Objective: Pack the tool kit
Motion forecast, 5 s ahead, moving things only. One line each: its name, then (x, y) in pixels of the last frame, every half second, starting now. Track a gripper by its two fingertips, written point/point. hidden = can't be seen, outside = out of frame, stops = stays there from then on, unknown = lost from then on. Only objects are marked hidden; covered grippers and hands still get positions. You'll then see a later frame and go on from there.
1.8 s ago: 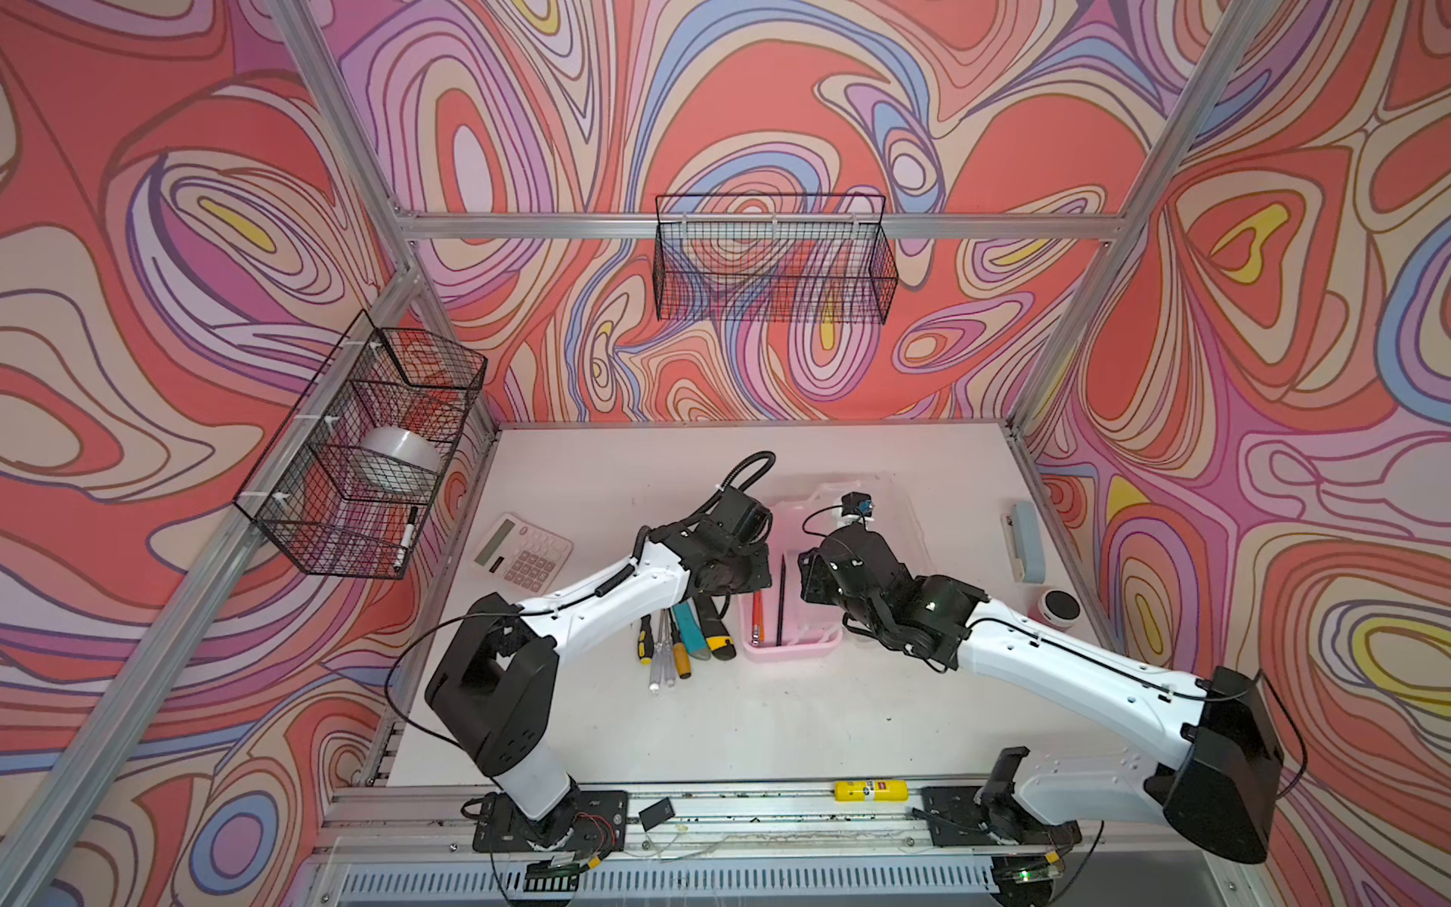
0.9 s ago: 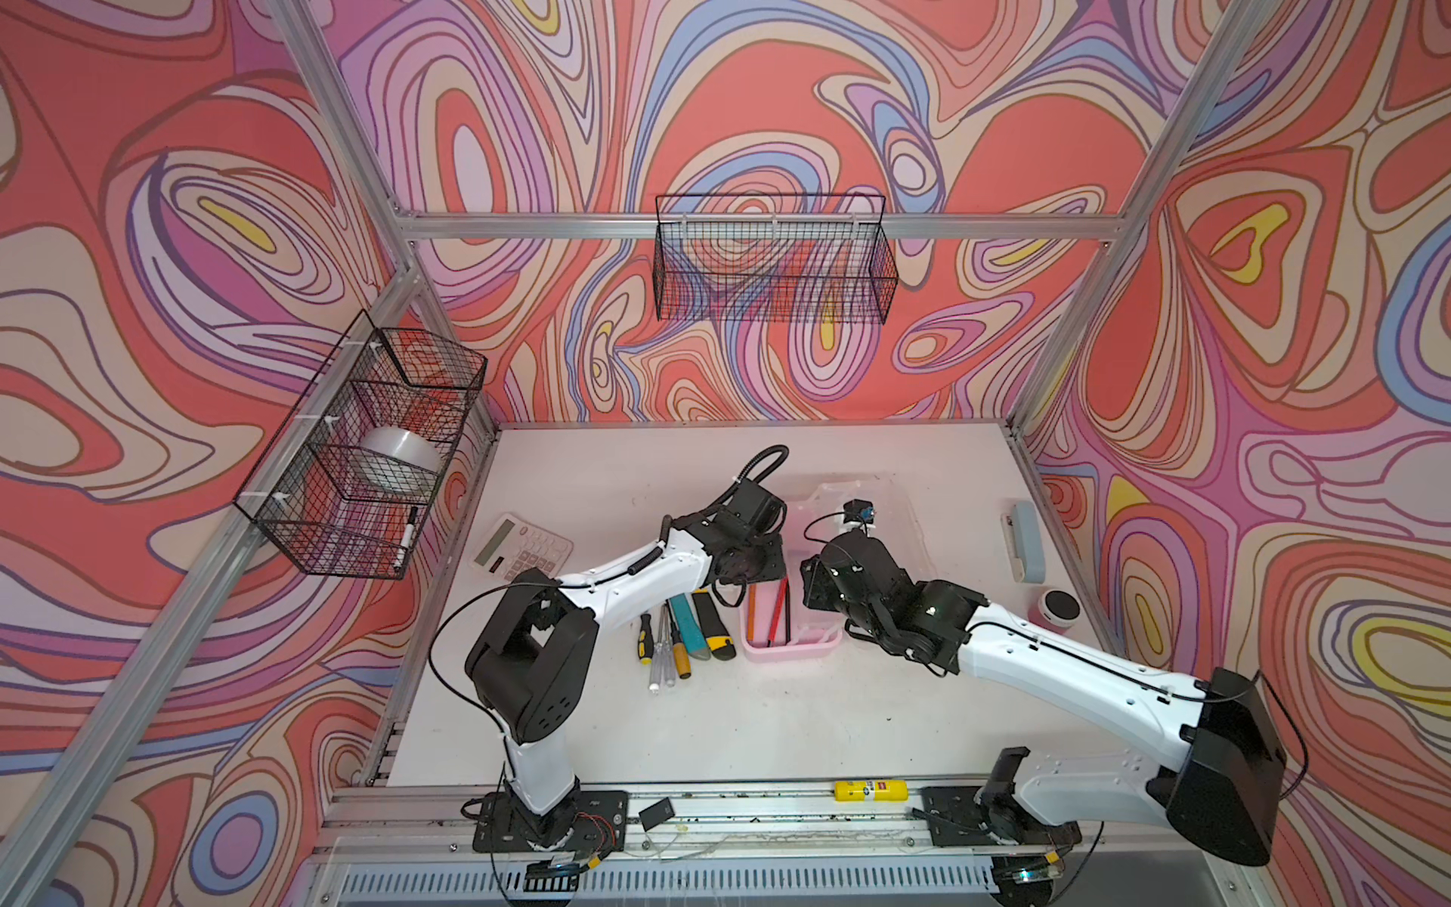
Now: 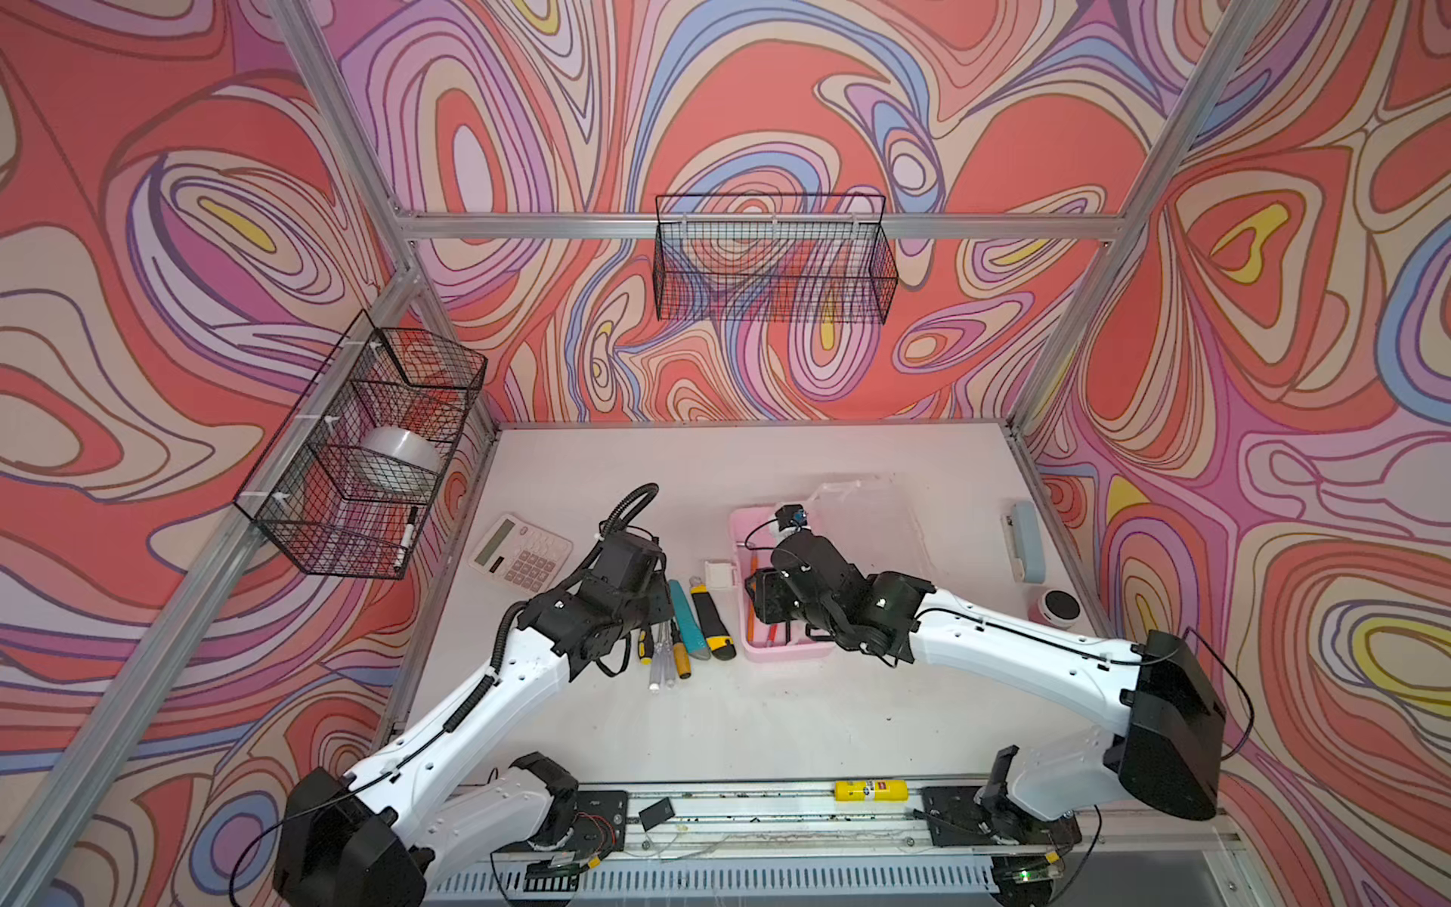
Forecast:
black and yellow screwdriver: (644, 628) (644, 628) (644, 628) (644, 628) (644, 616) (663, 541) (778, 506) (835, 524) (860, 549) hidden (866, 551)
robot's left gripper: (636, 597)/(667, 589) (635, 622)/(660, 614) (637, 632)/(658, 626) (637, 638)/(652, 633) (643, 629)/(645, 628) (653, 544)/(658, 542) (789, 519)/(794, 517) (858, 538)/(862, 537) (863, 554)/(867, 553) (850, 552)/(877, 545) (750, 546)/(781, 540)
robot's right gripper: (747, 583)/(772, 579) (742, 593)/(764, 590) (747, 599)/(768, 596) (747, 598)/(768, 596) (749, 596)/(770, 594) (793, 553)/(815, 555) (851, 536)/(874, 540) (872, 536)/(895, 541) (871, 539)/(895, 543) (862, 542)/(888, 545) (822, 533)/(849, 534)

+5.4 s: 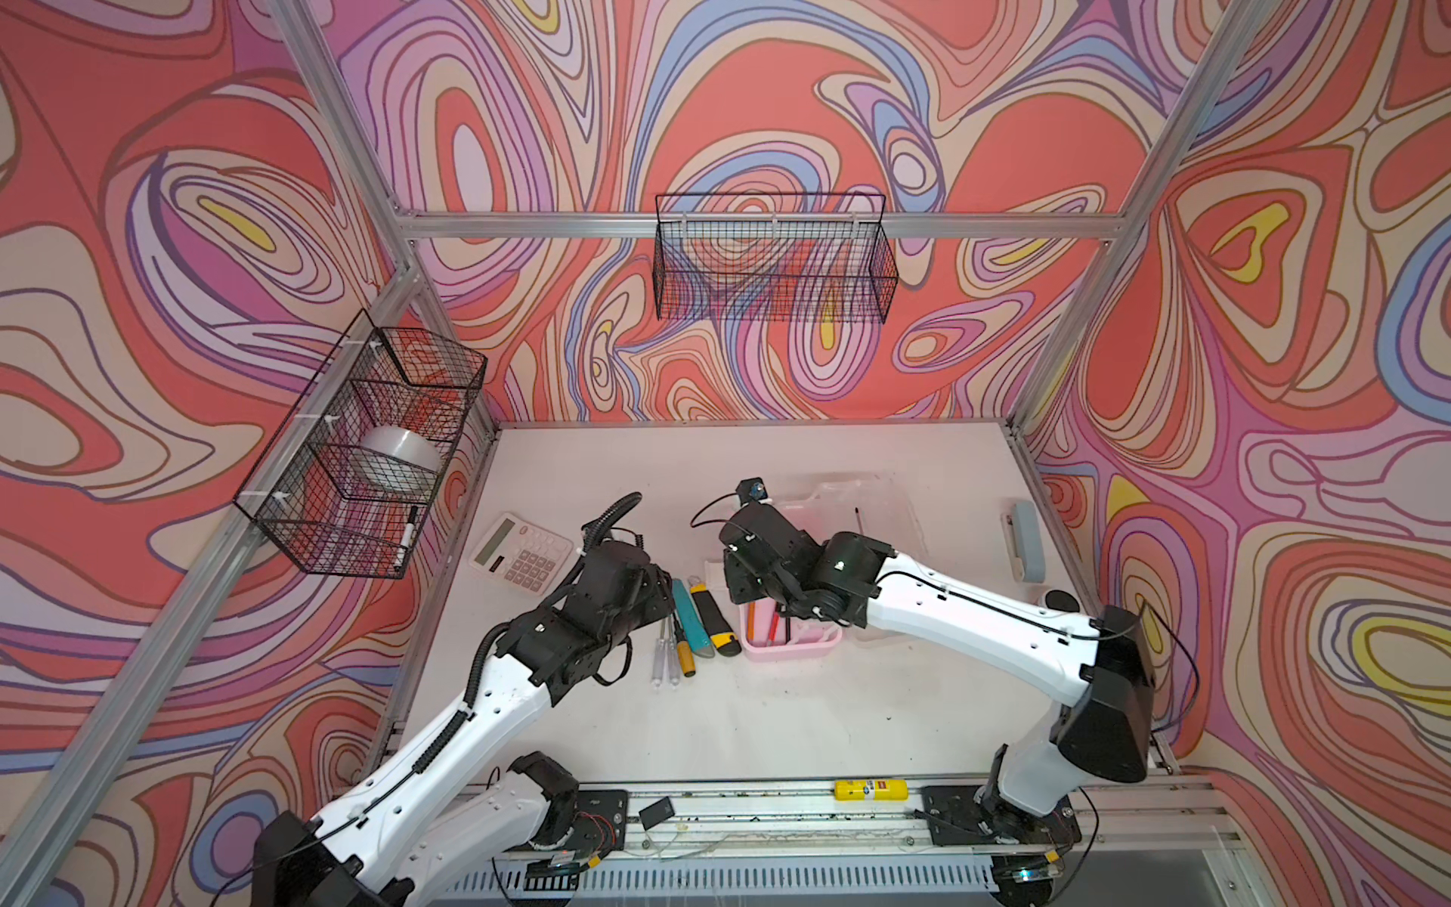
teal utility knife: (689, 619) (689, 619) (689, 619) (689, 619) (689, 619) (689, 619) (690, 623) (687, 636) (729, 613) (791, 582) (814, 574)
robot's left gripper: (637, 592)/(668, 579) (619, 616)/(644, 598) stops
robot's right gripper: (726, 564)/(753, 557) (686, 612)/(706, 605) (683, 627)/(703, 619) (682, 635)/(702, 627) (678, 630)/(697, 622) (681, 628)/(695, 622) (684, 628)/(698, 622) (672, 646)/(687, 640) (700, 621)/(716, 615) (789, 578)/(805, 576) (808, 566)/(832, 561)

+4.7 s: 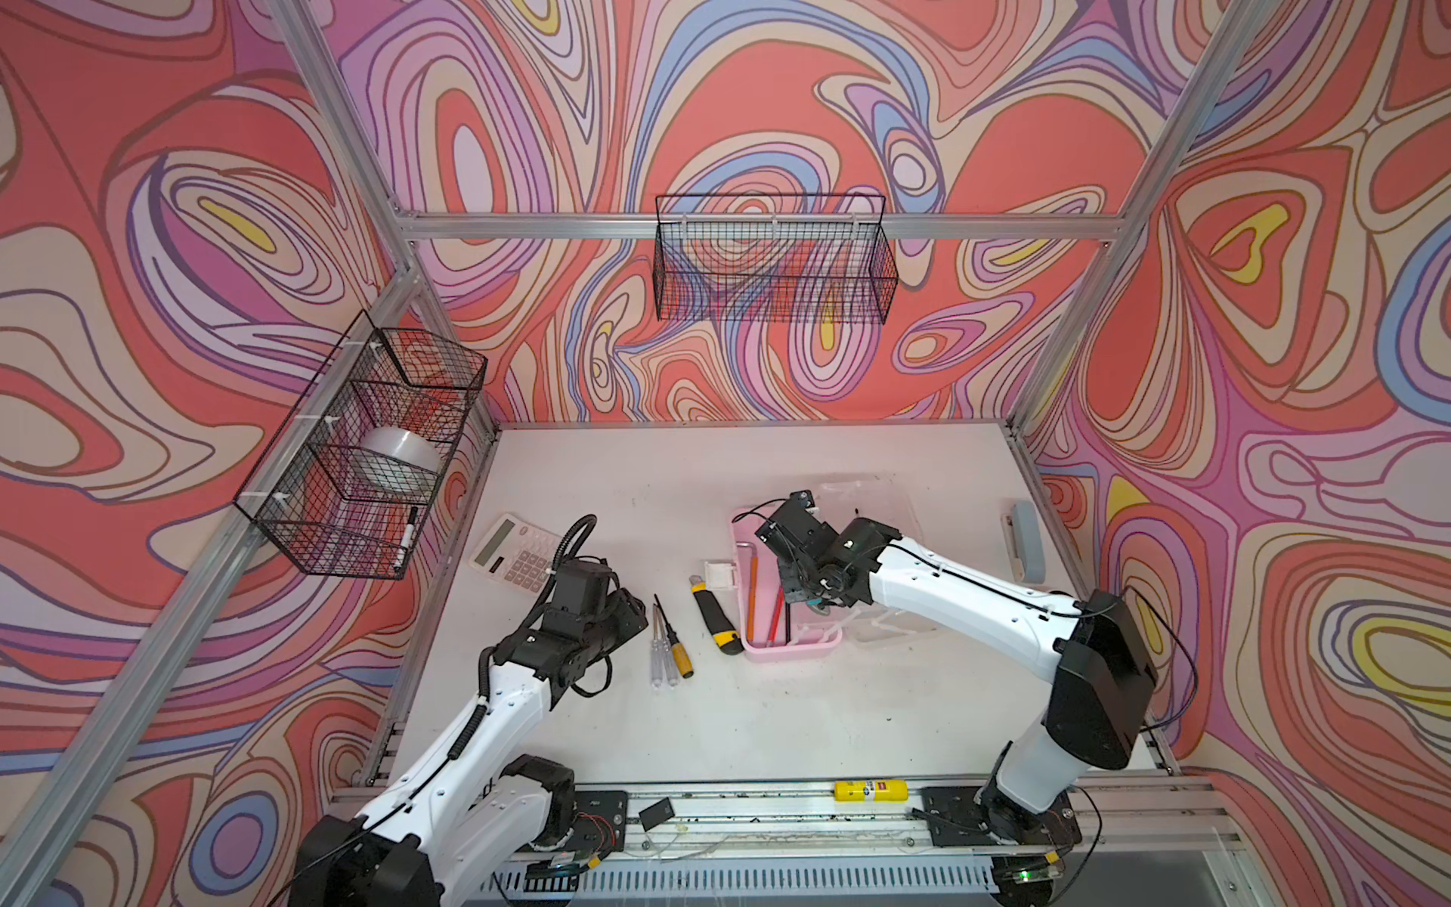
robot's right gripper: (800, 574)/(816, 571) (808, 560)/(832, 556) (744, 574)/(768, 566) (687, 636)/(715, 619) (697, 632)/(724, 618) (698, 619)/(725, 607) (693, 624)/(720, 611) (695, 623)/(720, 613) (697, 631)/(721, 621) (699, 631)/(718, 624) (692, 641)/(711, 633)

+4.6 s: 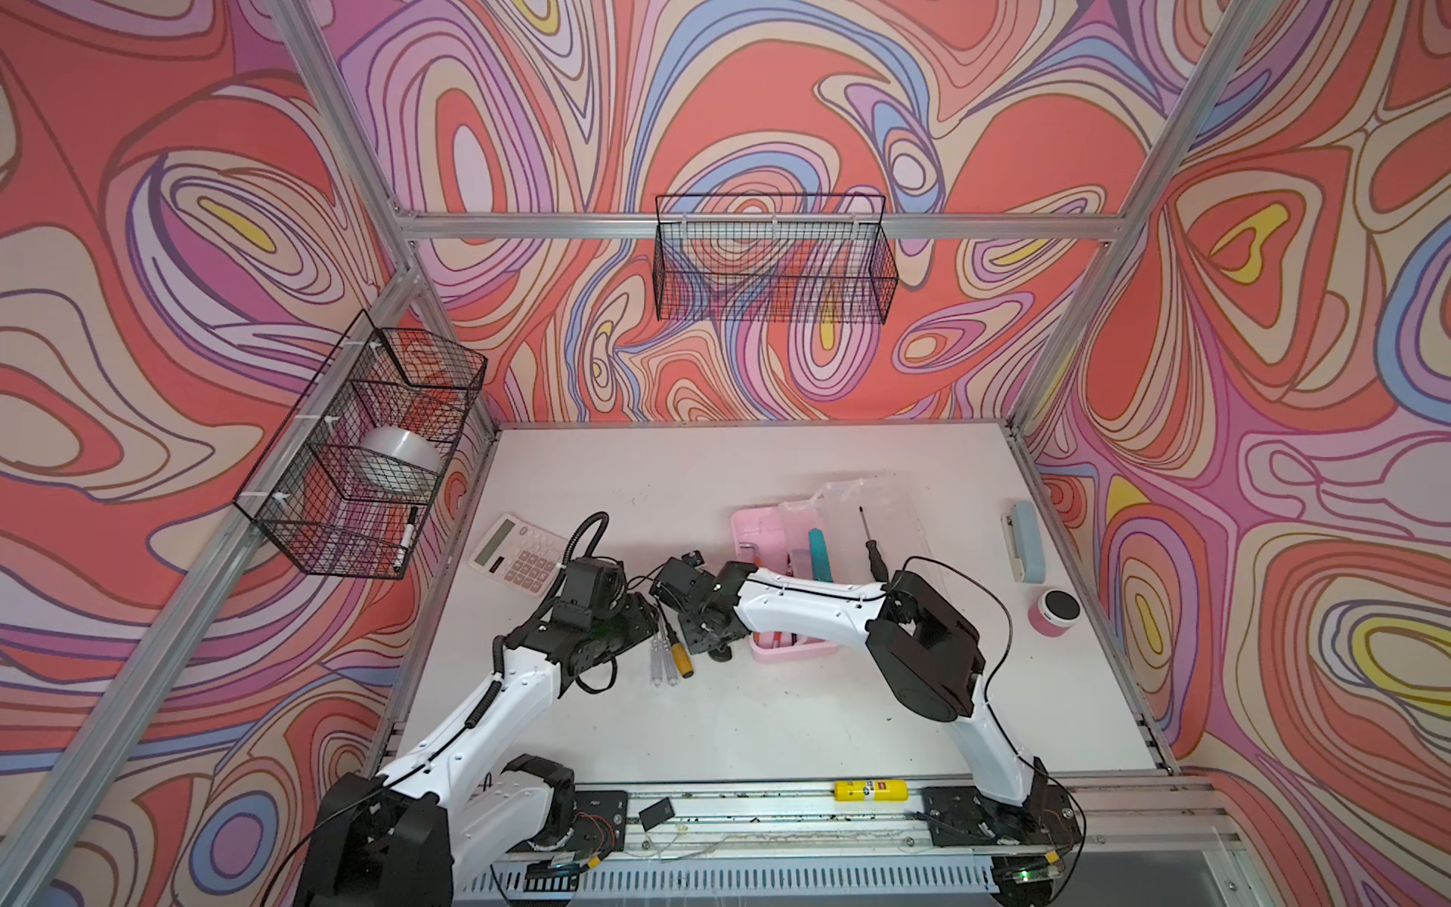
black and yellow utility knife: (710, 624) (726, 609) (743, 595) (790, 577) (811, 569) hidden (812, 569) stops
robot's left gripper: (629, 630)/(655, 614) (622, 626)/(650, 610) (617, 628)/(645, 612) (616, 626)/(644, 609) (617, 624)/(645, 607) (618, 616)/(647, 601) (616, 613)/(645, 598) (611, 648)/(642, 635) (618, 674)/(648, 660) stops
robot's right gripper: (701, 633)/(720, 626) (684, 647)/(704, 639) (722, 603)/(742, 595) (801, 571)/(821, 567) (795, 569)/(823, 564) (769, 560)/(793, 555) (708, 600)/(735, 588) (690, 652)/(714, 639) (688, 668)/(707, 656) stops

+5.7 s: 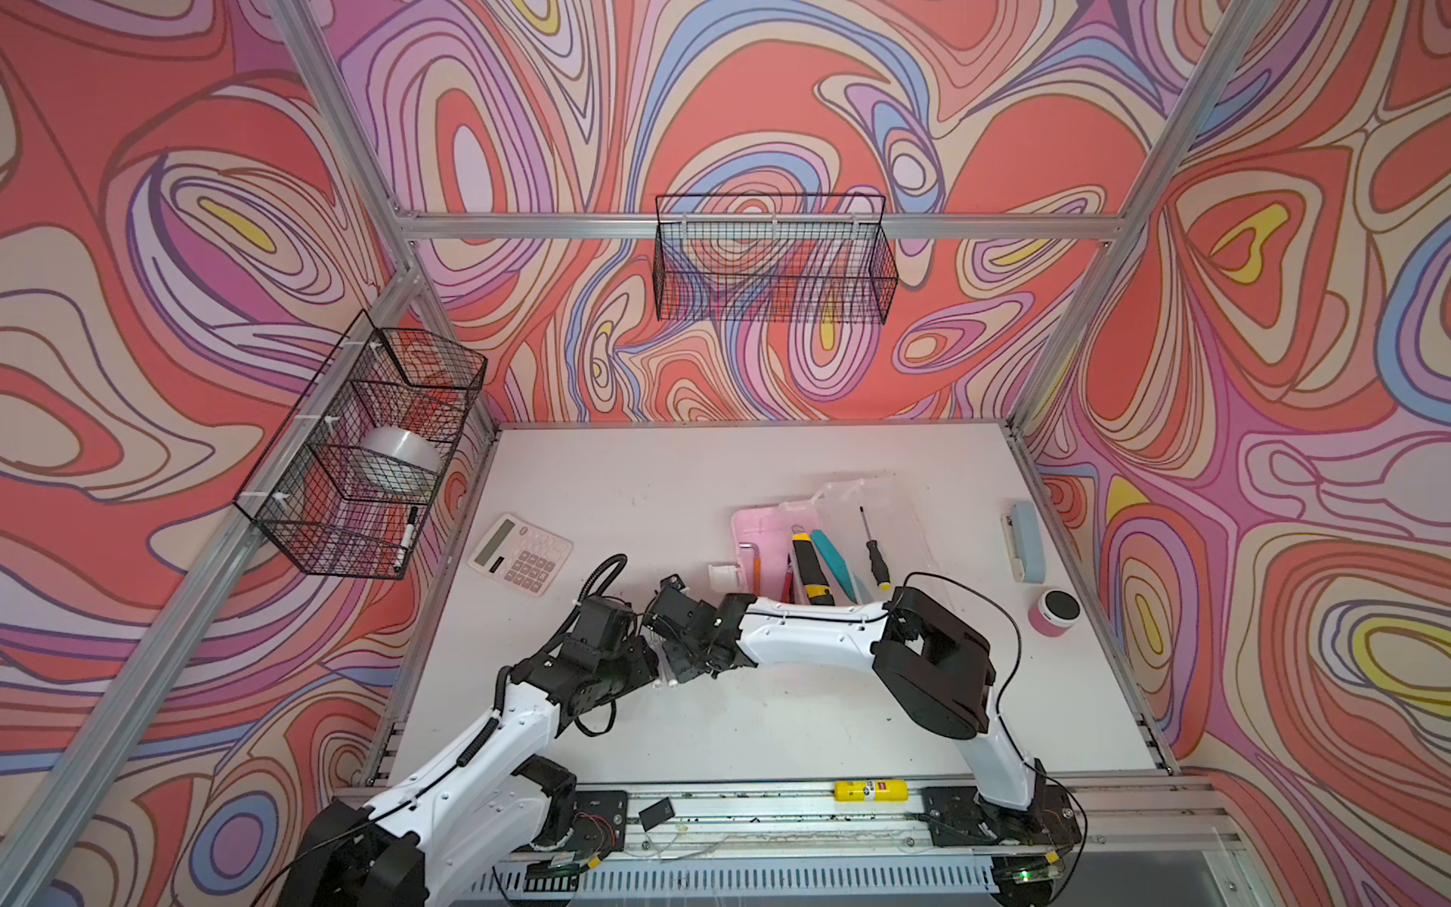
robot's left gripper: (626, 673)/(655, 659) (625, 673)/(654, 658) (626, 668)/(655, 653) (632, 656)/(660, 642) (632, 656)/(661, 642) (632, 654)/(661, 641) (633, 641)/(661, 627) (623, 655)/(650, 642) (622, 664)/(646, 652) (617, 677)/(641, 665) (612, 687)/(636, 674)
robot's right gripper: (684, 654)/(695, 649) (687, 642)/(697, 637) (782, 543)/(794, 540) (900, 551)/(912, 550) (899, 570)/(911, 569) (894, 564)/(917, 562) (822, 525)/(841, 523) (723, 601)/(740, 595) (694, 648)/(709, 642) (674, 657)/(690, 650) (660, 660)/(675, 653)

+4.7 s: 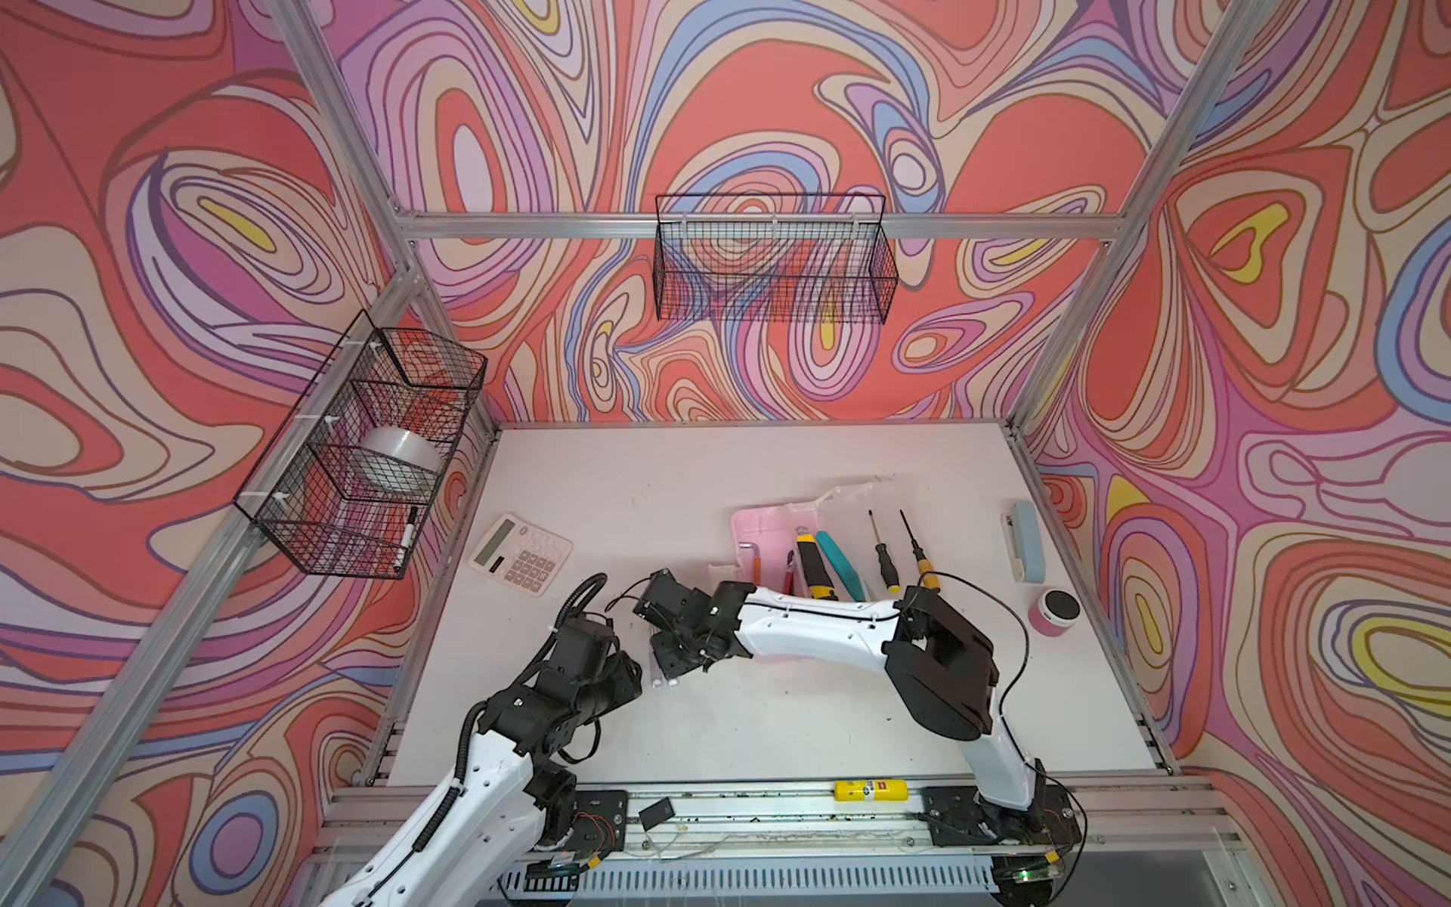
clear-handled screwdriver: (667, 649) hidden hidden hidden hidden hidden hidden (880, 580) hidden hidden hidden
robot's left gripper: (614, 683)/(638, 670) (610, 687)/(635, 674) (613, 685)/(637, 672) (614, 683)/(638, 670) (618, 680)/(643, 668) (623, 672)/(647, 660) (629, 666)/(652, 655) stops
robot's right gripper: (666, 658)/(682, 651) (663, 663)/(678, 655) (669, 661)/(680, 655) (675, 657)/(682, 653) (681, 647)/(688, 644) (687, 631)/(694, 628) (761, 568)/(769, 565) (865, 551)/(873, 550) (867, 563)/(875, 562) (860, 563)/(879, 561) (862, 543)/(880, 542)

